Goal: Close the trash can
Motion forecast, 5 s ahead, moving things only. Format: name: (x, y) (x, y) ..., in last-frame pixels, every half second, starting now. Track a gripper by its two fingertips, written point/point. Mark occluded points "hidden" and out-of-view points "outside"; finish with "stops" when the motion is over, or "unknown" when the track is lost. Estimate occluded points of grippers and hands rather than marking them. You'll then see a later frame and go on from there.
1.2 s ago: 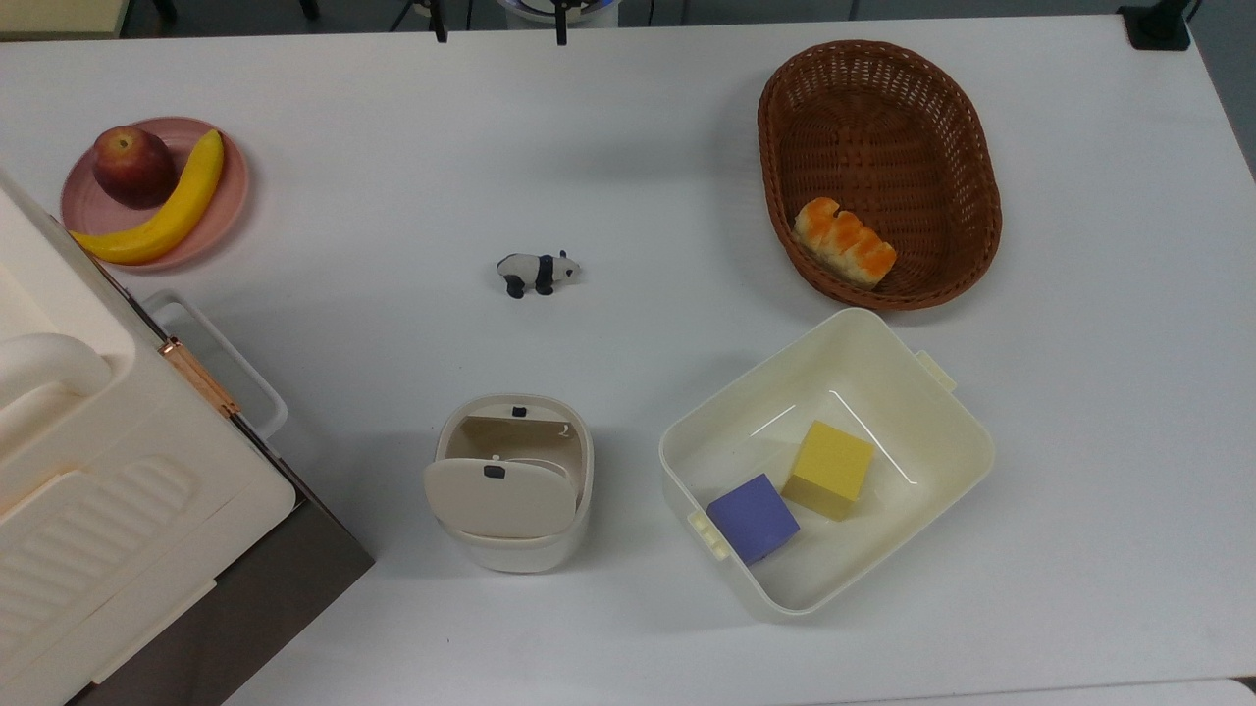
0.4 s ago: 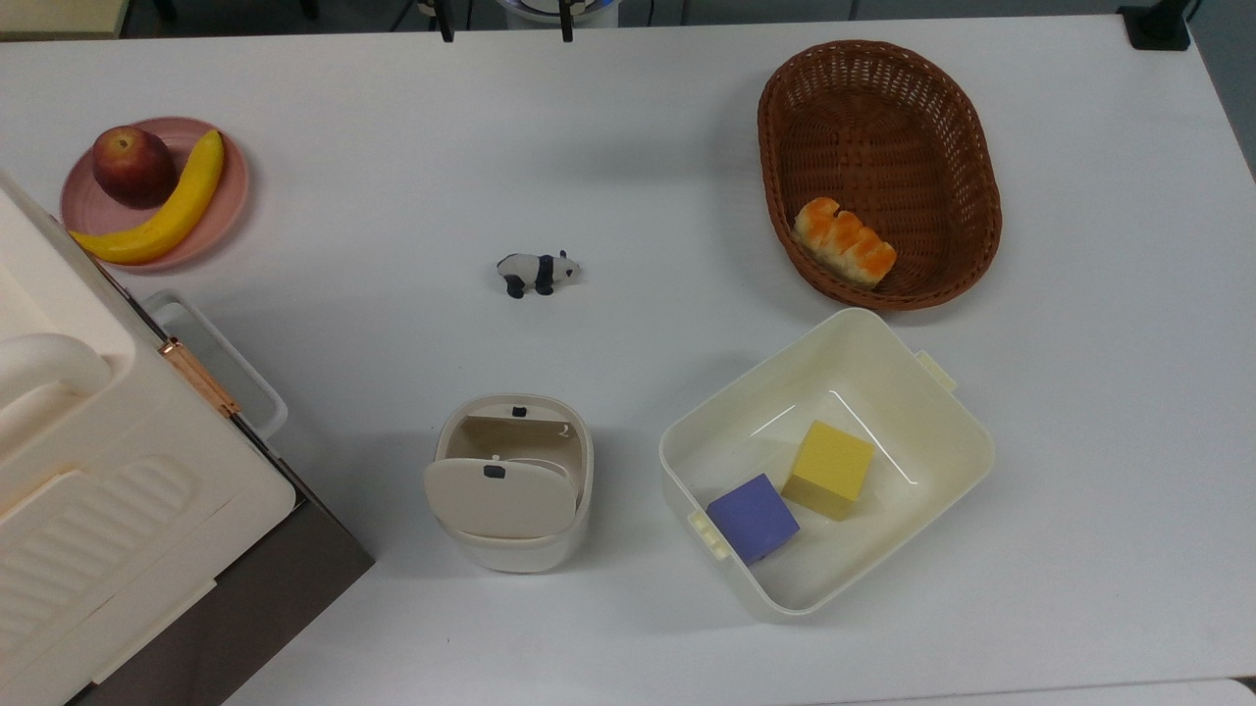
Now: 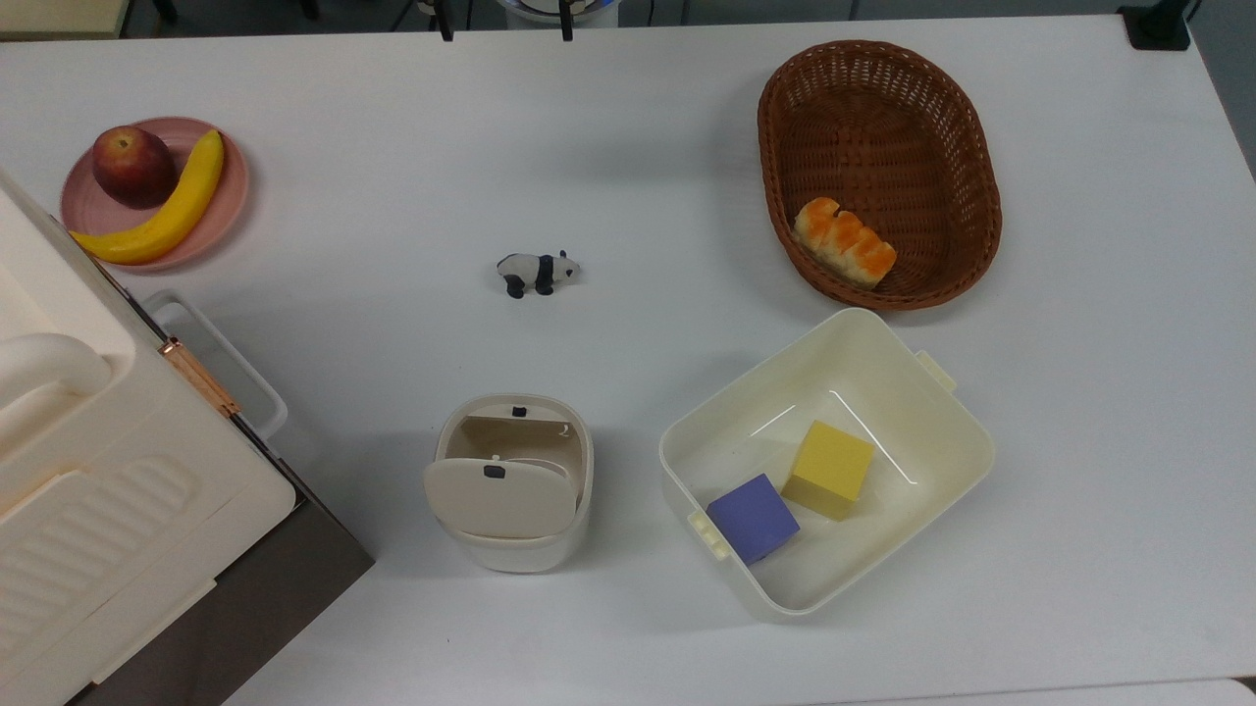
gripper: (457, 35)/(567, 35) (466, 40)/(556, 40) (508, 59)/(509, 59) (494, 147)/(496, 147) (443, 293)/(444, 293) (417, 412)/(419, 412) (408, 464)/(409, 464) (421, 481)/(422, 481) (449, 488)/(450, 488) (463, 497)/(464, 497) (489, 497)/(490, 497)

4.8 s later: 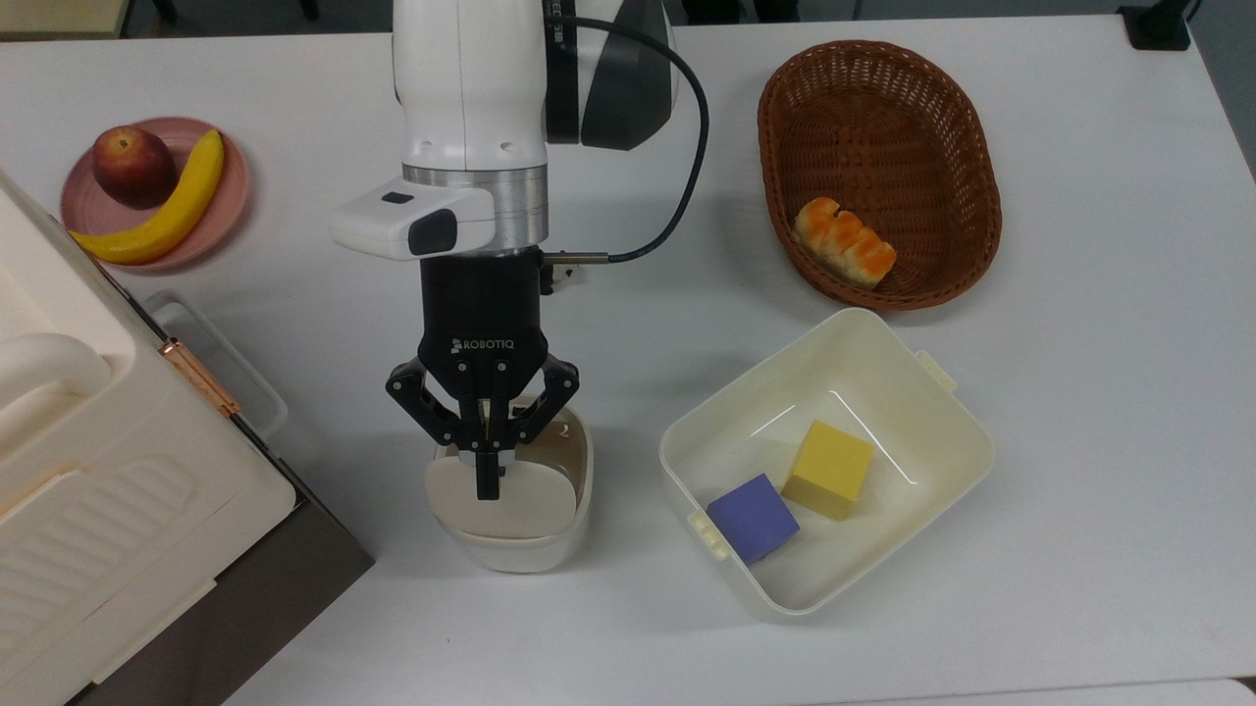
beige trash can lid: (502, 496) (502, 483) (504, 472) stops
gripper: (487, 497)/(488, 497) (486, 482)/(487, 482) (493, 443)/(494, 443) (501, 440)/(502, 440) (506, 437)/(507, 437) (513, 426)/(514, 426) (515, 424)/(516, 424) (515, 425)/(517, 425) (489, 363)/(490, 363) (490, 145)/(543, 144) (439, 23)/(552, 23)

